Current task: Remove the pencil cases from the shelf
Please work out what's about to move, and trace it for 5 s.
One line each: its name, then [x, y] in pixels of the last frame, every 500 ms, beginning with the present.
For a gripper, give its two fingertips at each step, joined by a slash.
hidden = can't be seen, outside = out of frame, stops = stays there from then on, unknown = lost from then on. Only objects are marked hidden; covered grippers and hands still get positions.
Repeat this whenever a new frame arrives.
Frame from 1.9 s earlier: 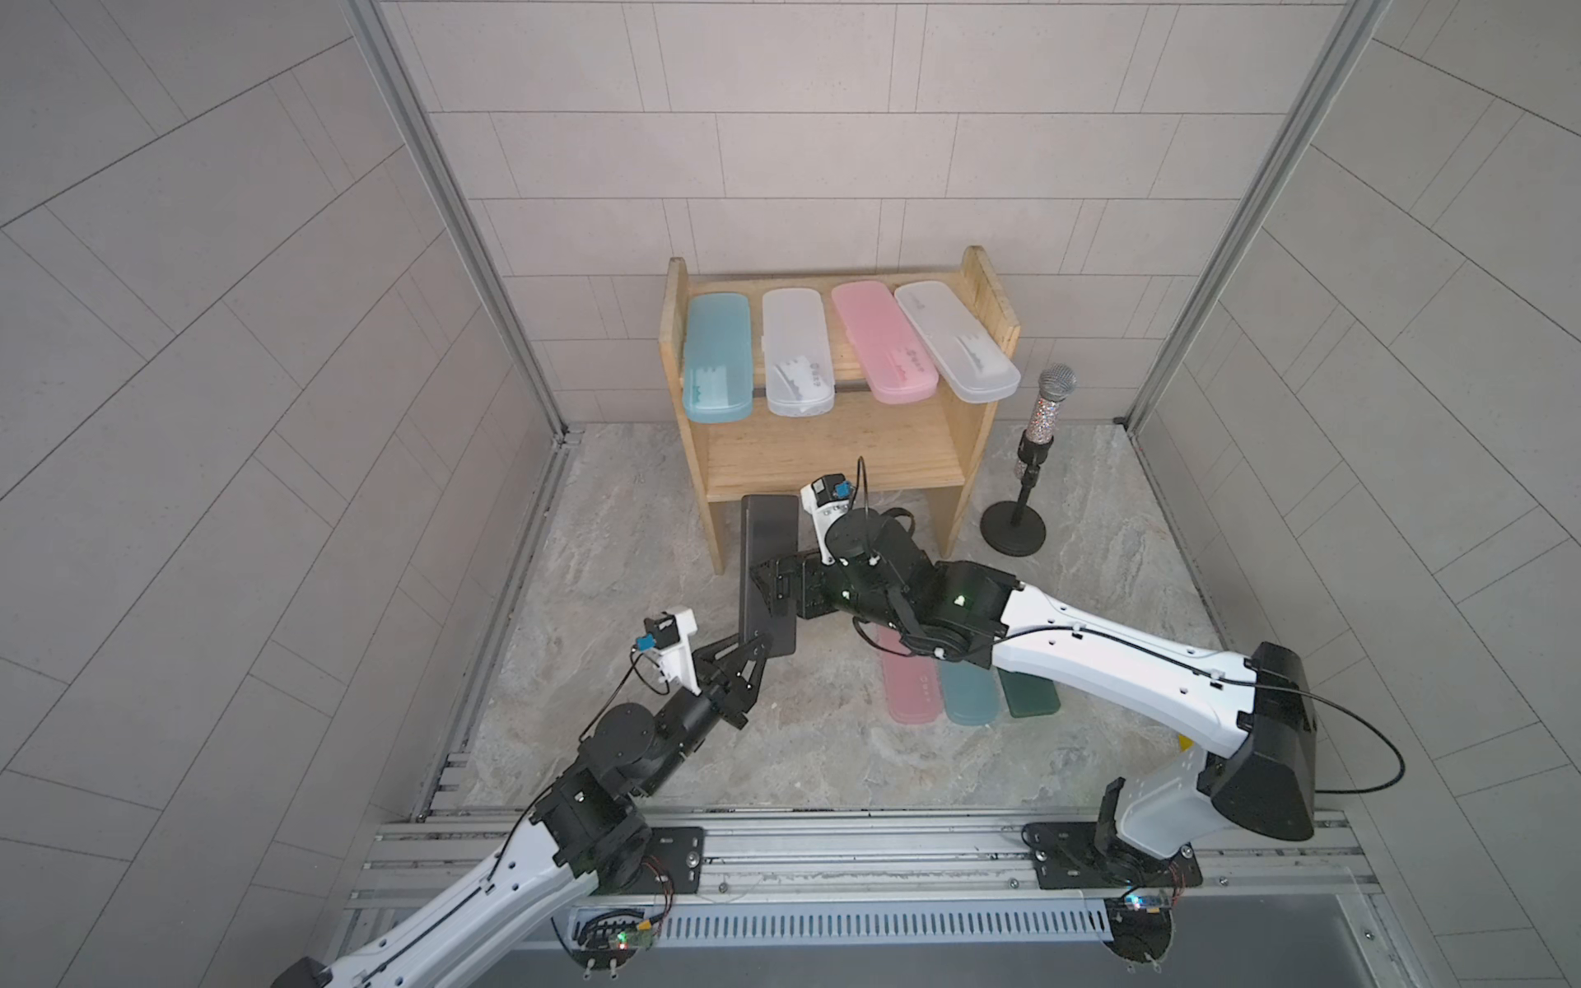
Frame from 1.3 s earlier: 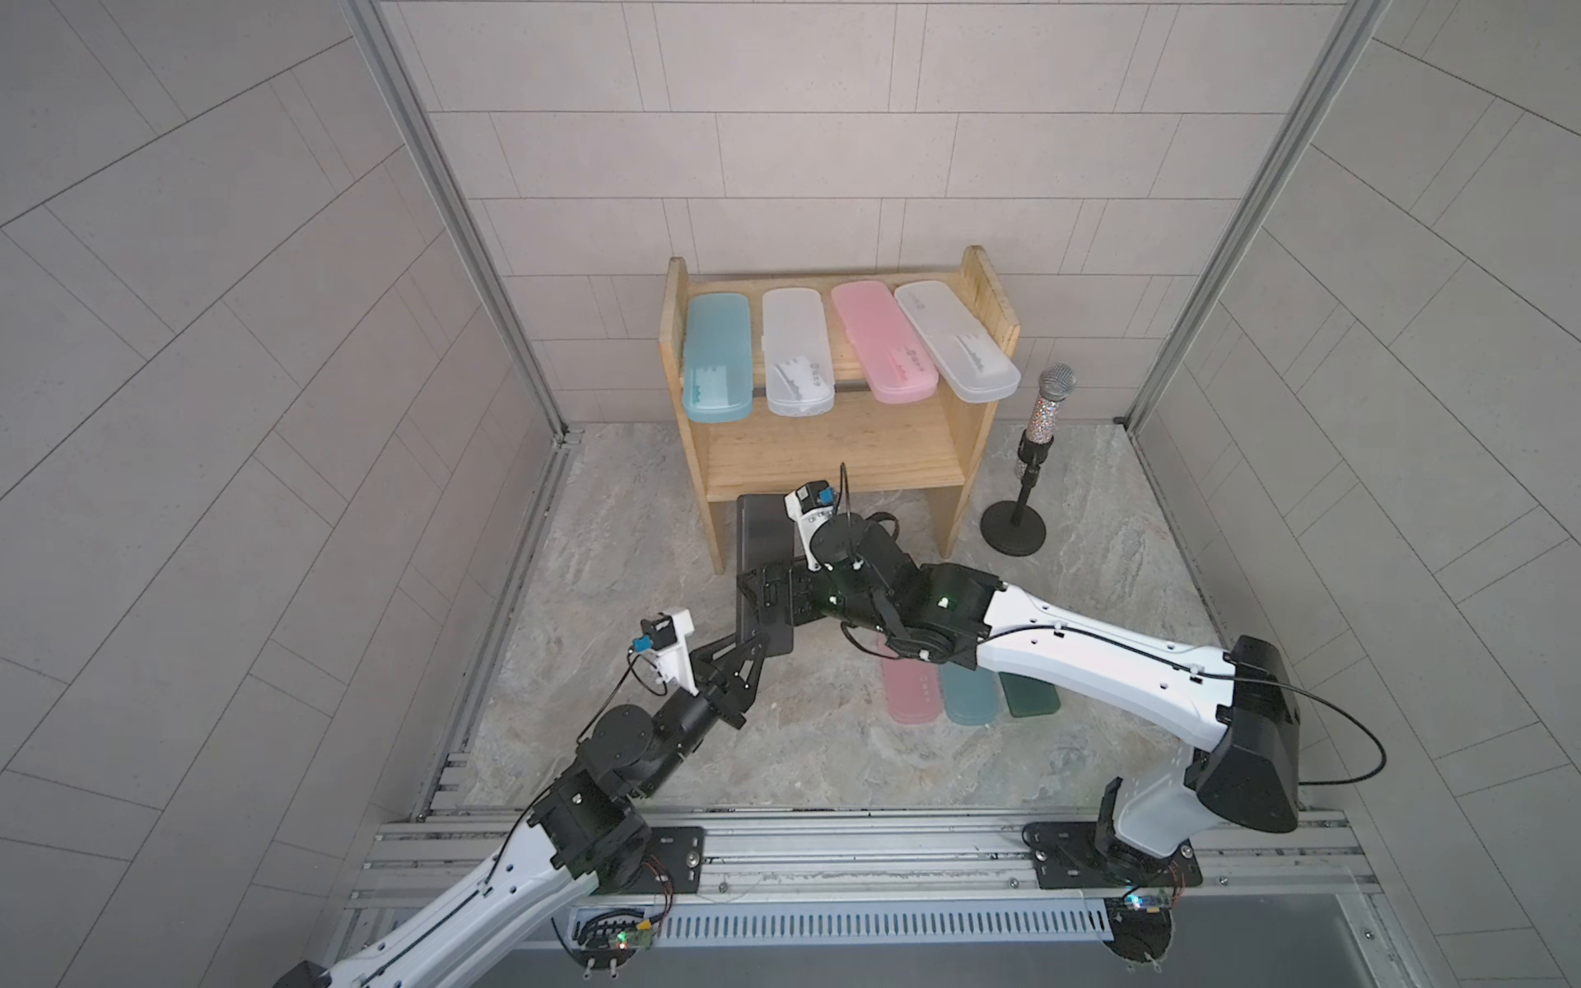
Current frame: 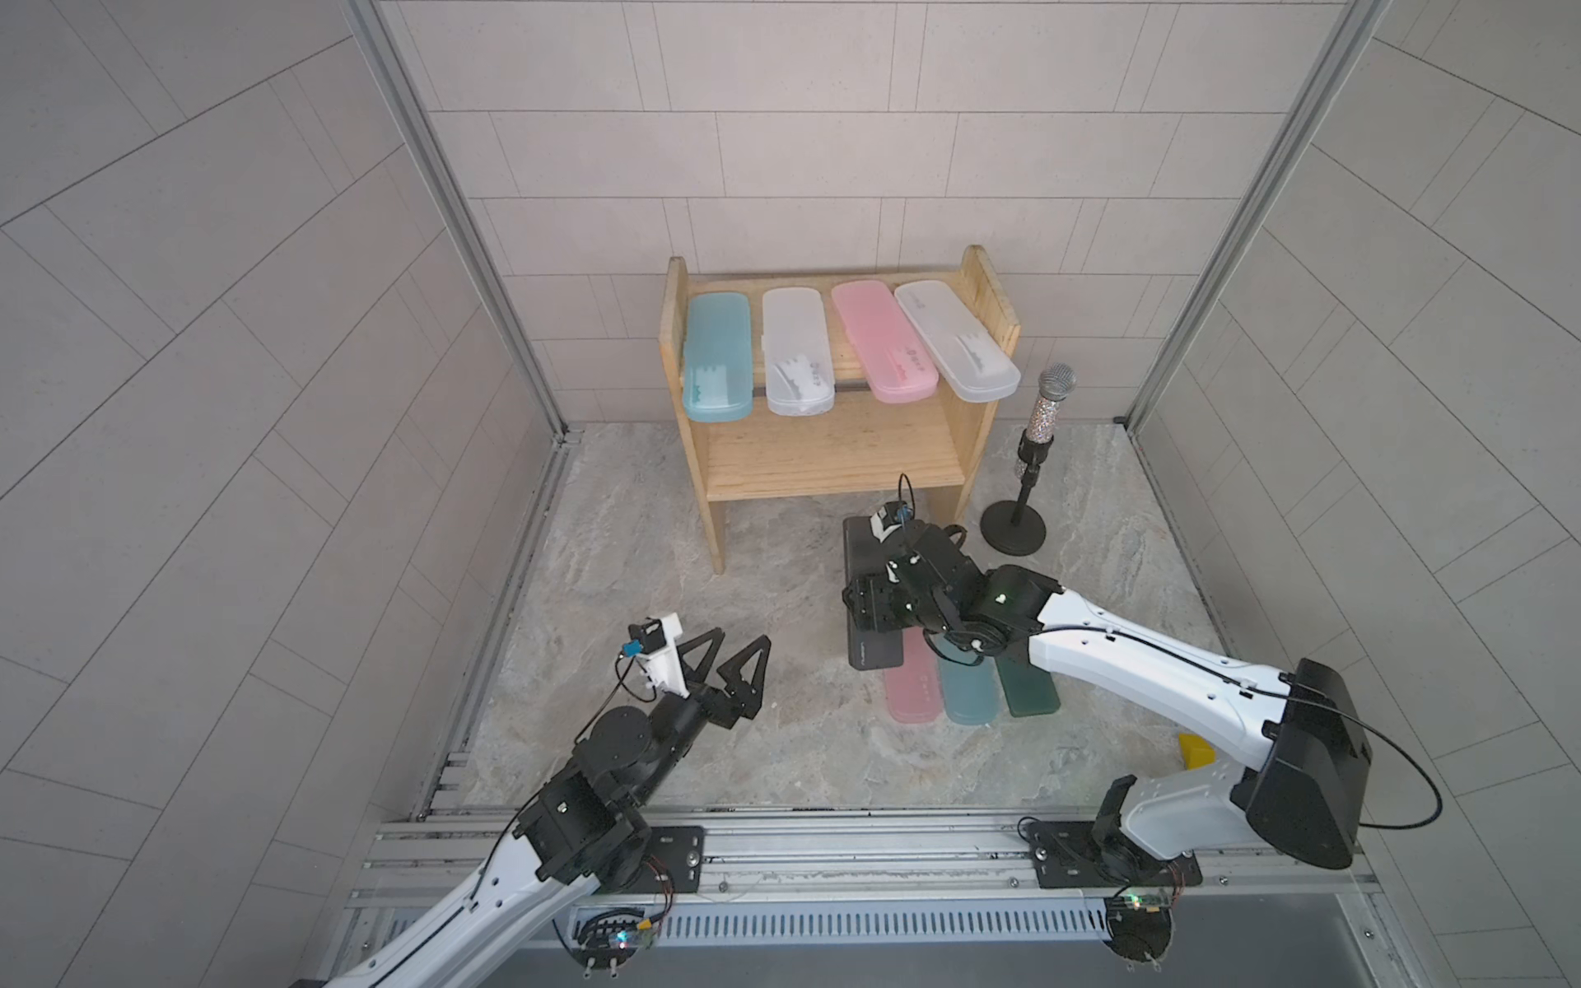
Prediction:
black pencil case: [872, 593] [859, 631] [850, 650] [857, 651] [867, 652] [885, 654] stops
opaque pink pencil case: [904, 652] [904, 652] [904, 652] [910, 652] [920, 652] [940, 652] stops
opaque teal pencil case: [961, 652] [961, 652] [961, 652] [964, 652] [973, 652] [992, 652] stops
left gripper: [721, 630]/[768, 637] [718, 628]/[772, 632] [716, 627]/[773, 630] [715, 629]/[772, 633] [714, 630]/[771, 635] [716, 632]/[773, 635] [715, 627]/[771, 630] [717, 577]/[766, 576] [734, 465]/[743, 470] [703, 400]/[711, 412] [718, 384]/[725, 405]
right gripper: [845, 590]/[852, 605] [831, 624]/[839, 639] [820, 637]/[830, 652] [826, 636]/[836, 652] [836, 635]/[845, 651] [854, 633]/[861, 650] [856, 622]/[864, 641] [881, 610]/[889, 628] [928, 609]/[938, 634] [937, 601]/[947, 626] [942, 592]/[952, 616]

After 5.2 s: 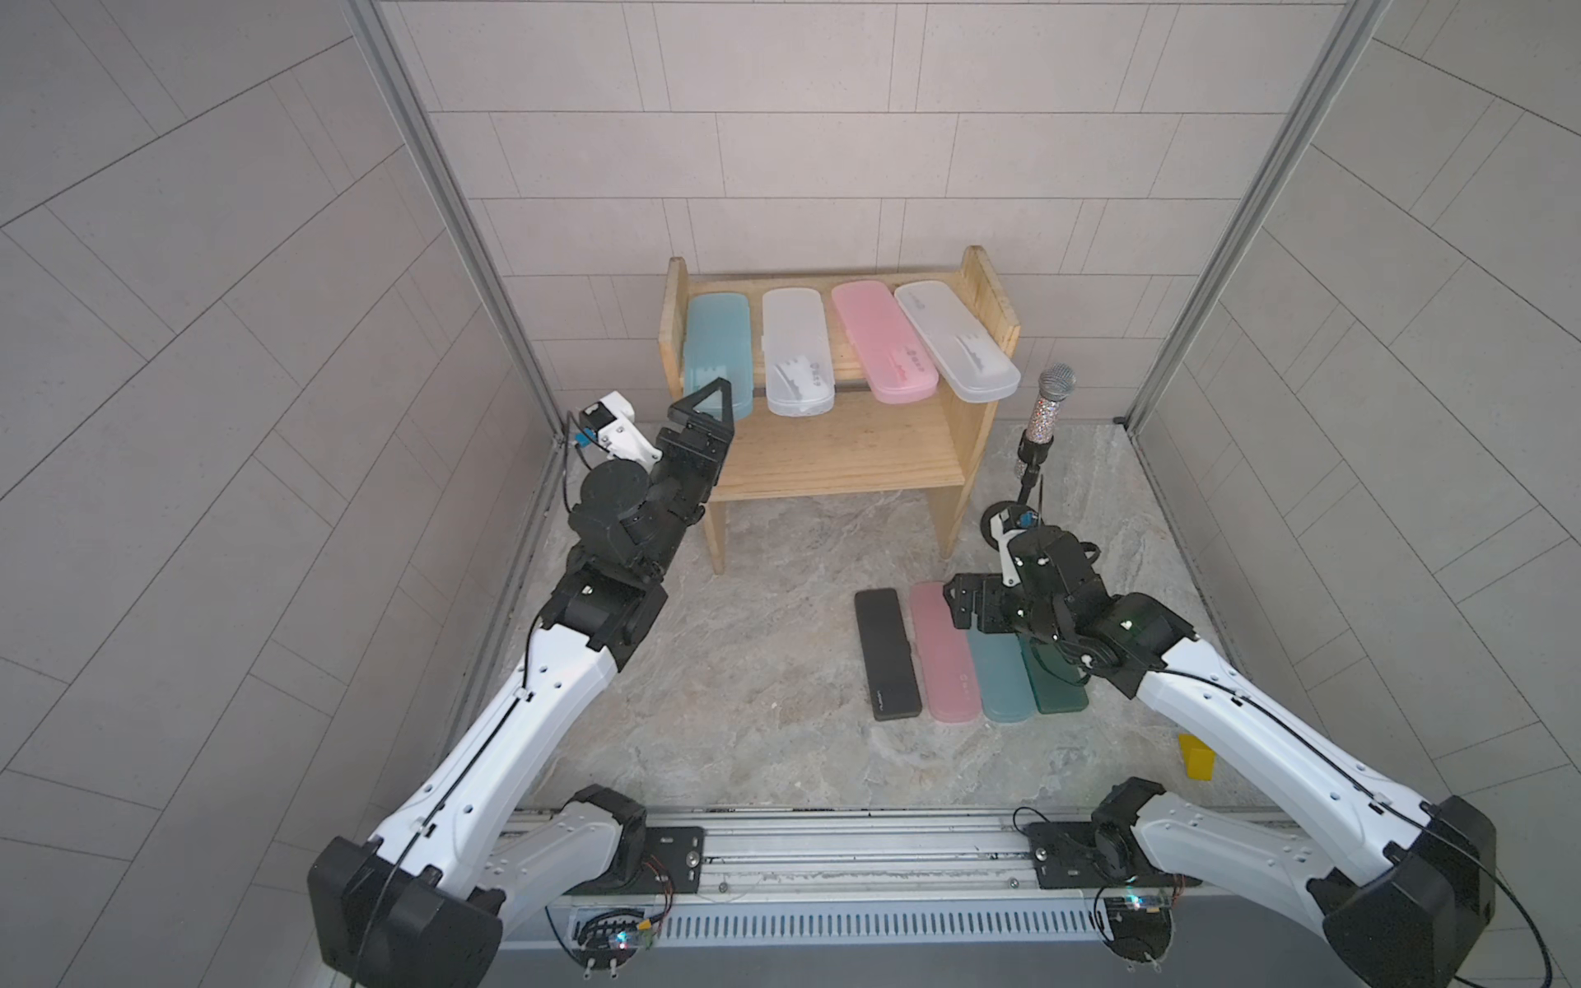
translucent blue pencil case: [716, 356] [714, 346] [684, 370] [691, 479] [703, 512] [706, 518] [707, 519] [708, 522] [709, 526] [828, 555] [852, 645]
left gripper: [724, 378]/[731, 403] [707, 390]/[714, 400] [672, 442]/[679, 450] [672, 560]/[679, 565] [681, 593]/[688, 601] [684, 600]/[692, 605] [684, 602]/[692, 607] [686, 604]/[693, 609] [689, 608]/[699, 613] [659, 577]/[707, 613] [657, 585]/[709, 600]
right gripper: [944, 588]/[954, 613] [946, 583]/[956, 608] [986, 566]/[1010, 613] [921, 596]/[973, 663] [765, 582]/[810, 646] [696, 557]/[740, 626] [673, 544]/[712, 613] [663, 533]/[698, 599] [662, 531]/[692, 588] [787, 562]/[809, 605] [818, 647]/[835, 677]

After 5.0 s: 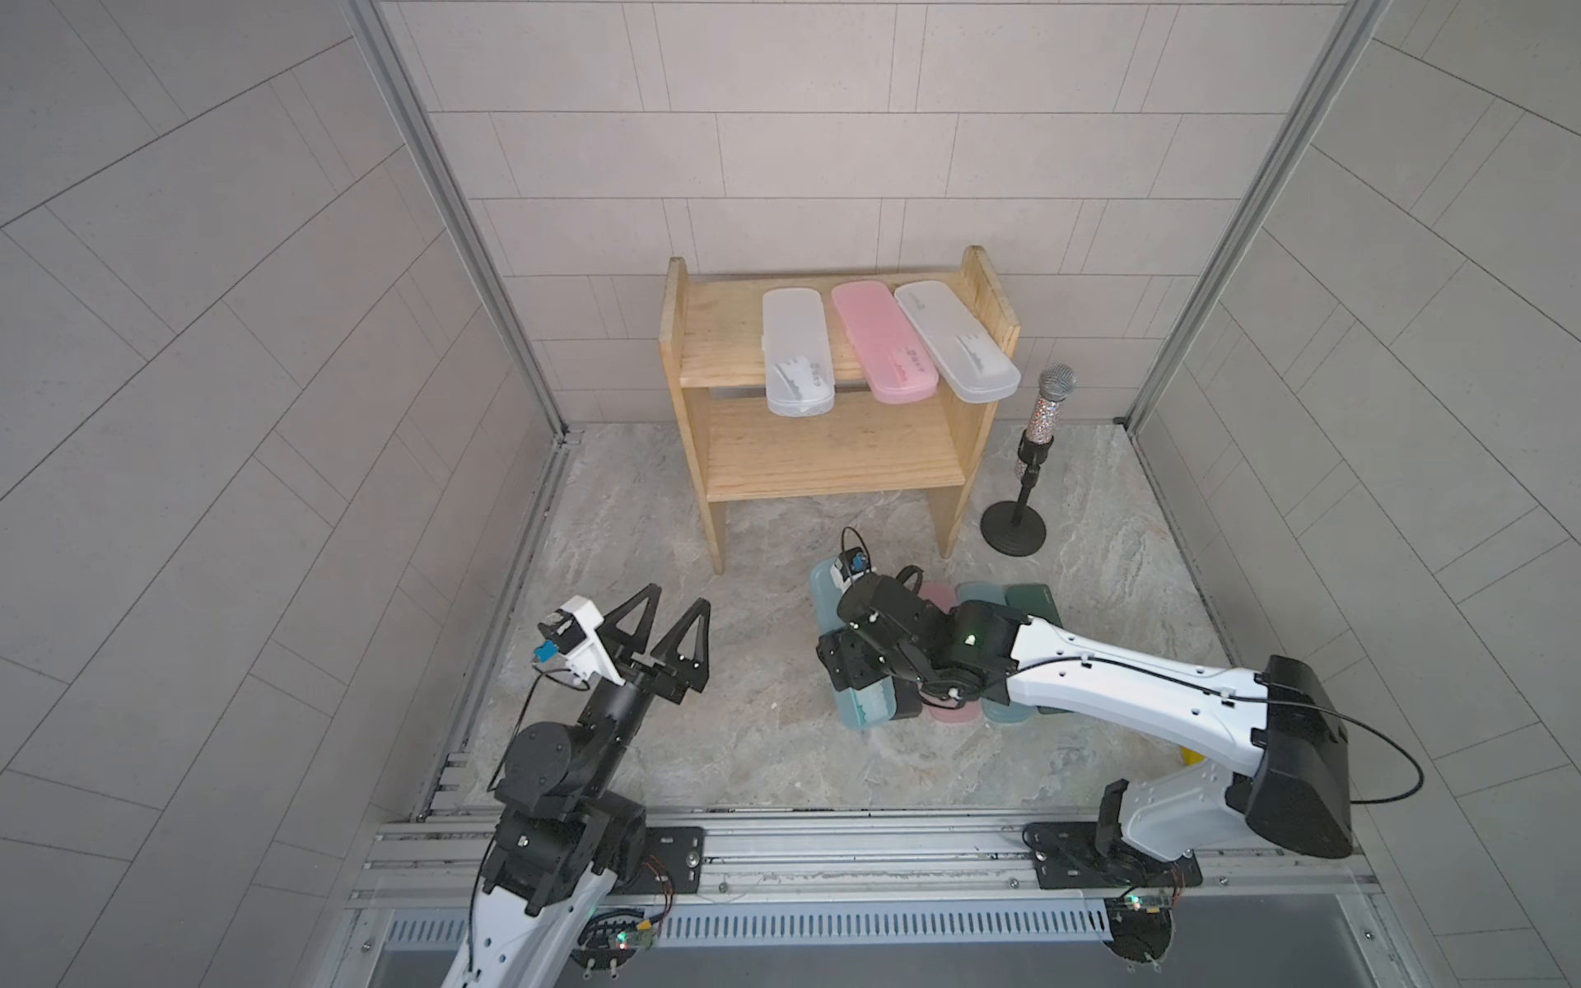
translucent white pencil case: [795, 351] [795, 351] [795, 351] [795, 351] [795, 351] [795, 351] [795, 351] [795, 351] [796, 349] [791, 348] [769, 381]
left gripper: [657, 585]/[709, 600] [660, 591]/[714, 598] [660, 593]/[714, 600] [662, 591]/[714, 598] [662, 581]/[714, 584] [720, 507]/[732, 511] [752, 428]/[762, 436] [787, 390]/[796, 403] [793, 373]/[800, 389] [783, 388]/[790, 397] [757, 435]/[764, 443]
right gripper: [818, 647]/[835, 677] [804, 639]/[818, 671] [794, 631]/[806, 664] [798, 622]/[808, 658] [798, 604]/[808, 645] [897, 603]/[912, 649] [945, 602]/[960, 648] [959, 595]/[975, 640] [974, 591]/[992, 637] [981, 592]/[1000, 638] [934, 582]/[957, 634]

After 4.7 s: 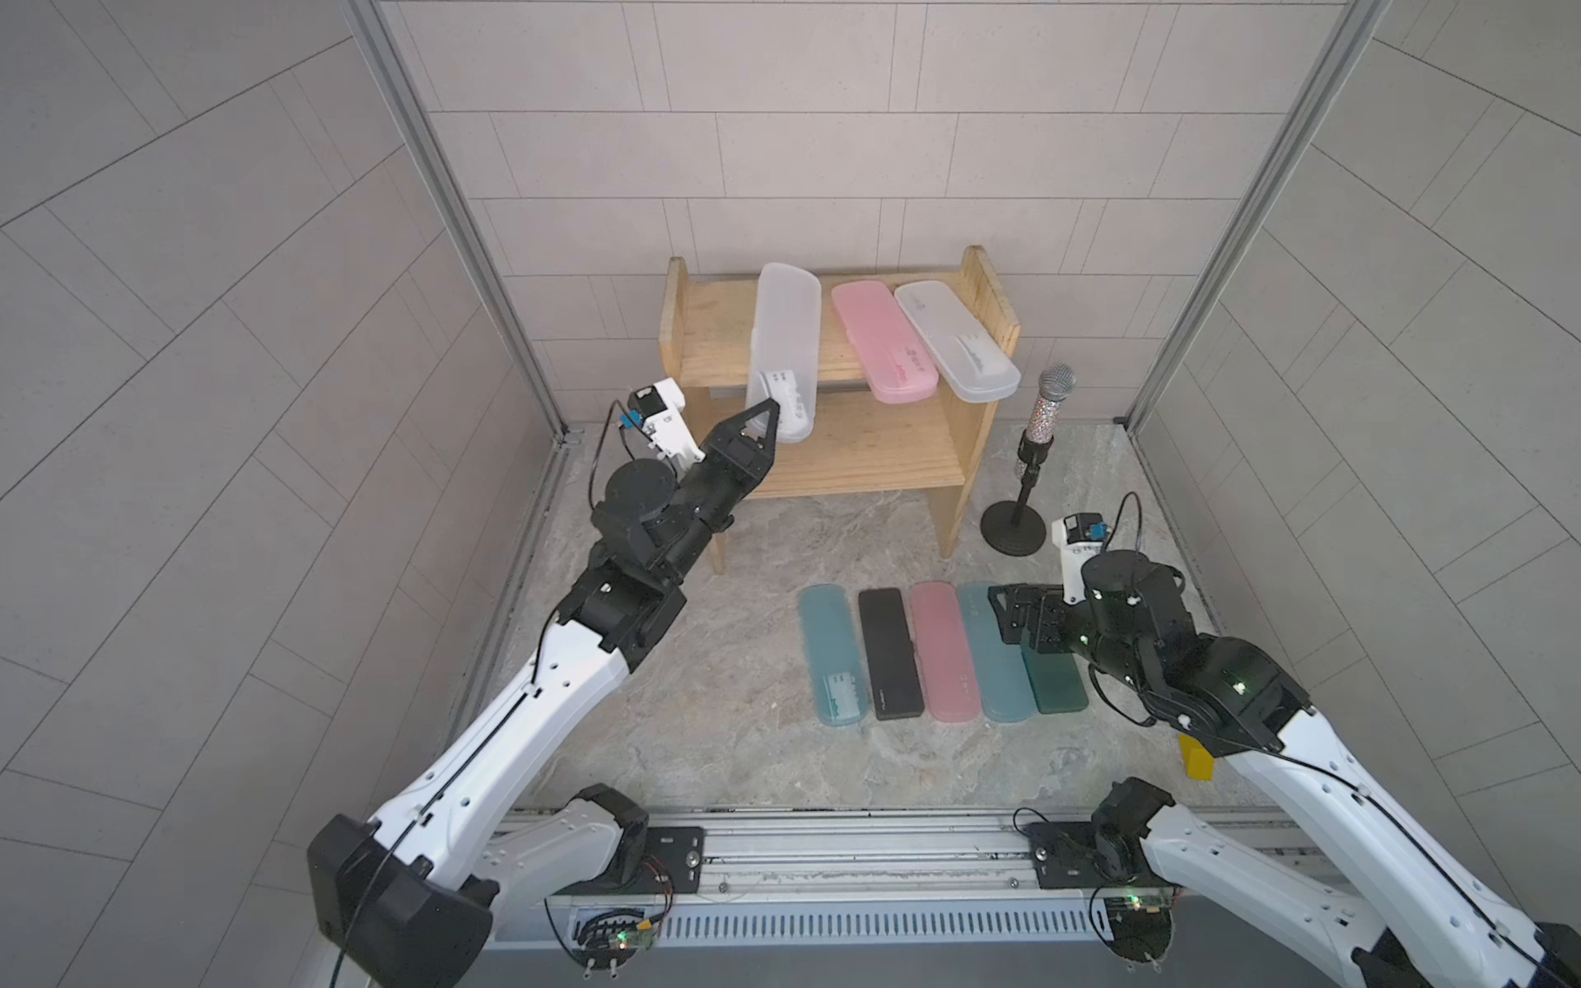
translucent white pencil case: [783, 351] [758, 407] [732, 463] [707, 519] [709, 523] [816, 540] [855, 597] [801, 654] [779, 659] stops
left gripper: [771, 400]/[778, 408] [744, 466]/[752, 473] [718, 532]/[725, 539] [692, 598]/[699, 605] [696, 600]/[703, 607] [668, 594]/[707, 602] [647, 596]/[708, 601] [642, 604]/[705, 605] [640, 605]/[704, 605] [646, 601]/[707, 601] [734, 543]/[746, 536]
right gripper: [988, 590]/[1008, 640] [887, 576]/[913, 630] [786, 561]/[818, 620] [684, 546]/[724, 610] [671, 539]/[702, 595] [778, 551]/[803, 597] [820, 599]/[839, 637] [765, 643]/[781, 678] [744, 640]/[758, 678] [750, 634]/[765, 676] [850, 588]/[870, 630]

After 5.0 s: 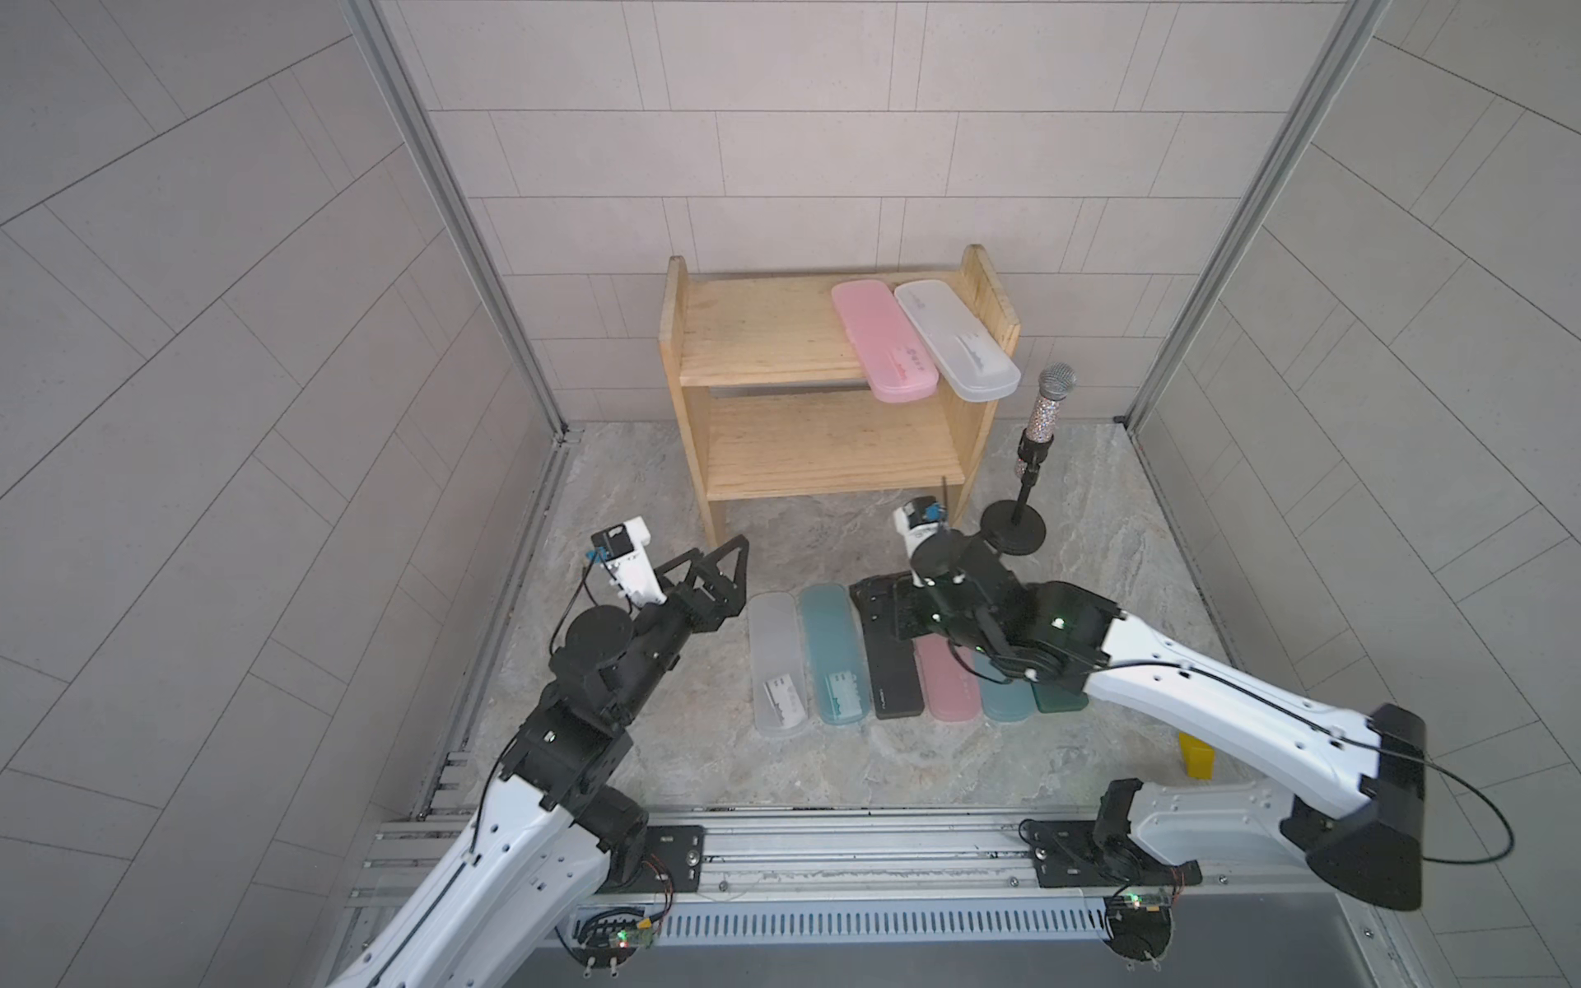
translucent pink pencil case: [884, 341] [881, 337] [878, 333] [874, 329] [762, 450] [715, 507] [711, 522] [711, 528] [769, 531] [809, 568] [768, 621]
left gripper: [734, 543]/[746, 536] [784, 490]/[795, 488] [834, 436]/[843, 440] [884, 383]/[892, 393] [773, 524]/[781, 533] [727, 587]/[734, 595] [722, 601]/[730, 607] [721, 607]/[729, 612] [692, 602]/[727, 613] [647, 584]/[711, 594] [597, 577]/[672, 578]
right gripper: [850, 588]/[870, 630] [903, 591]/[923, 636] [957, 594]/[977, 641] [1010, 598]/[1030, 647] [905, 591]/[948, 652] [758, 572]/[804, 632] [690, 550]/[731, 608] [676, 549]/[712, 602] [732, 547]/[763, 595] [774, 578]/[797, 616] [735, 627]/[751, 655]

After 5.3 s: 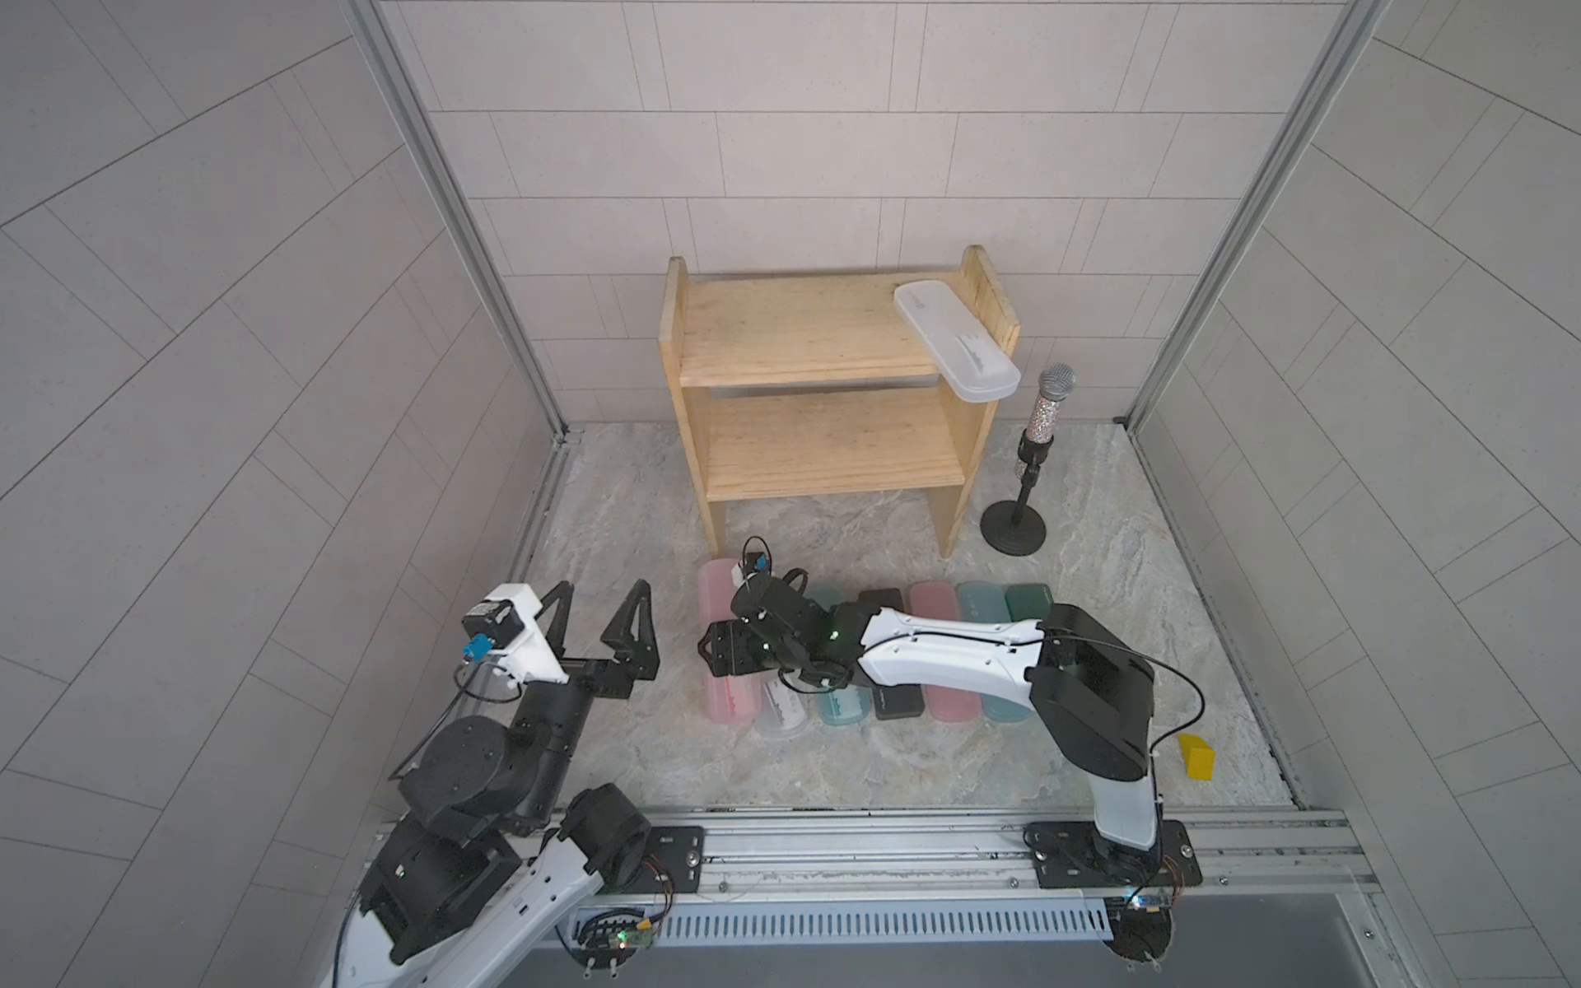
translucent pink pencil case: [731, 640] [716, 649] [705, 655] stops
translucent white pencil case: [956, 341] [956, 341] [956, 341] [956, 341] [956, 341] [956, 341] [956, 341] [955, 341] [930, 351] [841, 415] [776, 506]
left gripper: [568, 583]/[647, 580] [568, 595]/[645, 593] [576, 599]/[650, 599] [649, 566]/[704, 567] [837, 483]/[851, 487] [946, 406]/[957, 415] [986, 371]/[996, 386] [998, 369]/[1005, 382] [980, 404]/[987, 412] [889, 483]/[897, 490] [820, 576]/[827, 583]
right gripper: [697, 645]/[711, 667] [686, 644]/[698, 670] [691, 639]/[704, 671] [765, 621]/[782, 664] [933, 600]/[948, 655] [993, 608]/[1008, 657] [1017, 636]/[1036, 686] [1034, 661]/[1053, 712] [1047, 659]/[1078, 720] [1029, 611]/[1069, 677] [966, 543]/[1018, 608]

